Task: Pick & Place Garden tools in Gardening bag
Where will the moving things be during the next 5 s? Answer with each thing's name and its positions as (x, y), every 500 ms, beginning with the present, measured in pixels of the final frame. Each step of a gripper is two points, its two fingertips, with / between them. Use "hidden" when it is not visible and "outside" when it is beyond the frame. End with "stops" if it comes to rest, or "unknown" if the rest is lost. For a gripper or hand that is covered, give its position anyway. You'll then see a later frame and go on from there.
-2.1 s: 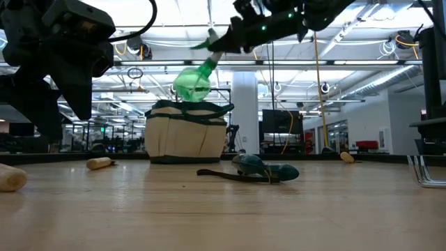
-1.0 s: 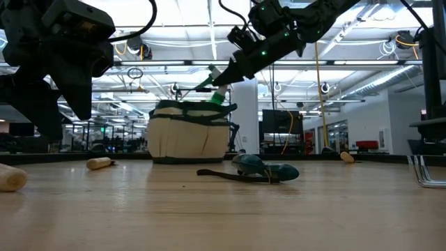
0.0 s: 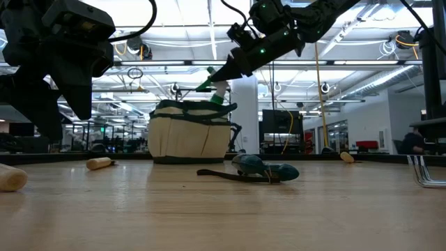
robot's left gripper: (60, 140)/(85, 119) (60, 140)/(85, 119) (60, 140)/(85, 119) (60, 140)/(85, 119) (60, 140)/(85, 119) (60, 139)/(85, 118) (64, 138)/(86, 116) (77, 134)/(90, 112) (86, 132)/(98, 112) (135, 114)/(150, 100) (163, 111)/(175, 100)
robot's right gripper: (211, 81)/(212, 81) (210, 74)/(212, 74) (214, 83)/(215, 82) (210, 75)/(213, 75) (208, 81)/(211, 80) (200, 75)/(203, 74) (200, 69)/(203, 67) (224, 34)/(227, 35) (275, 49)/(279, 51) (299, 68)/(304, 69) (310, 76)/(317, 77)

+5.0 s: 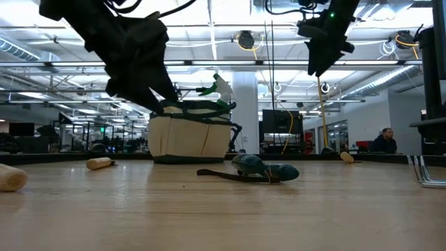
robot's left gripper: (163, 111)/(175, 100) (148, 89)/(154, 72) (123, 69)/(119, 47) (116, 63)/(107, 39) stops
robot's right gripper: (310, 76)/(317, 77) (328, 107)/(339, 107) (347, 129)/(363, 128) (341, 139)/(361, 141) (336, 139)/(356, 142) (332, 142)/(352, 147) (338, 148)/(359, 152) (339, 150)/(359, 155) (339, 161)/(360, 165) (341, 162)/(358, 165) (341, 163)/(353, 166)

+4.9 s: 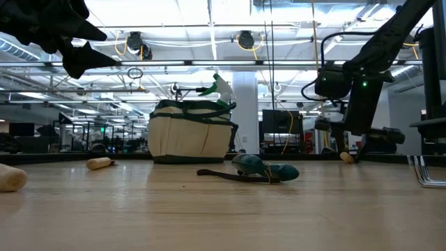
wooden-handled metal trowel: (350, 158) (345, 157) (327, 139) (303, 95) (288, 53) (279, 35) (273, 22) (267, 9) (237, 5) (201, 2) hidden
robot's left gripper: (116, 62)/(105, 38) (115, 62)/(105, 37) (115, 63)/(106, 36) (122, 43)/(116, 9) (137, 28)/outside (157, 23)/outside outside outside outside (191, 22)/outside (187, 18)/outside
robot's right gripper: (341, 163)/(354, 165) (342, 164)/(348, 165) (322, 142)/(326, 144) (295, 89)/(298, 92) (279, 51)/(281, 54) (274, 28)/(275, 29) (272, 11)/(272, 10) (261, 4)/outside (233, 4)/outside (208, 3)/outside outside

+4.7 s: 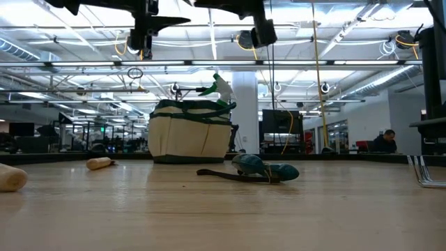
wooden-handled metal trowel: (187, 1) hidden hidden hidden hidden hidden hidden (158, 10) (158, 26) (170, 32) (179, 36)
robot's left gripper: (190, 19)/outside (186, 17)/outside (199, 27)/outside (203, 26)/outside (203, 5)/outside outside outside (202, 15)/(202, 5) (200, 42)/(201, 34) (194, 29)/(195, 21) (187, 18)/(188, 13)
robot's right gripper: (195, 1)/outside outside outside outside outside outside outside (178, 3)/outside (196, 32)/(189, 14) (229, 81)/(223, 68) (282, 109)/(276, 102)

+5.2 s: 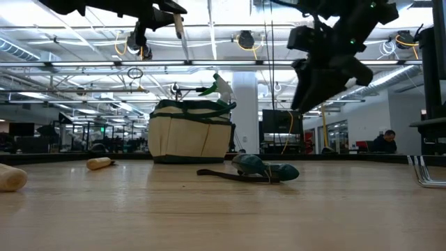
wooden-handled metal trowel: (182, 38) (180, 48) (187, 67) (185, 96) (187, 112) hidden hidden hidden hidden hidden hidden
robot's left gripper: (184, 17)/(186, 12) (179, 25)/(182, 21) (193, 42)/(196, 40) (196, 71)/(199, 70) (197, 88)/(201, 88) (197, 90)/(202, 90) (197, 90)/(204, 89) (189, 59)/(195, 57) (173, 41)/(179, 37) (154, 47)/(160, 40) (138, 55)/(143, 49)
robot's right gripper: (300, 113)/(294, 110) (338, 120)/(330, 122) (362, 125)/(353, 128) (374, 120)/(364, 124) (372, 119)/(361, 122) (370, 118)/(359, 121) (370, 118)/(359, 121) (370, 118)/(359, 121) (370, 118)/(359, 122) (370, 118)/(359, 121) (361, 116)/(351, 119)

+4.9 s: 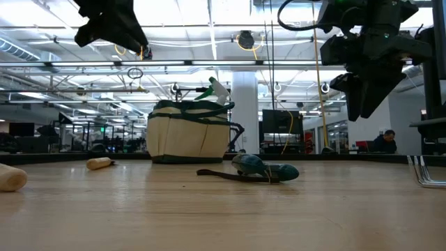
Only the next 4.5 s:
robot's left gripper: (142, 52)/(147, 45) (124, 79)/(117, 81) (118, 100)/(106, 104) (108, 115)/(94, 118) (103, 138)/(89, 141) (110, 157)/(95, 159) (112, 148)/(98, 151) (102, 154)/(87, 156) (102, 160)/(87, 162) (99, 168)/(83, 171)

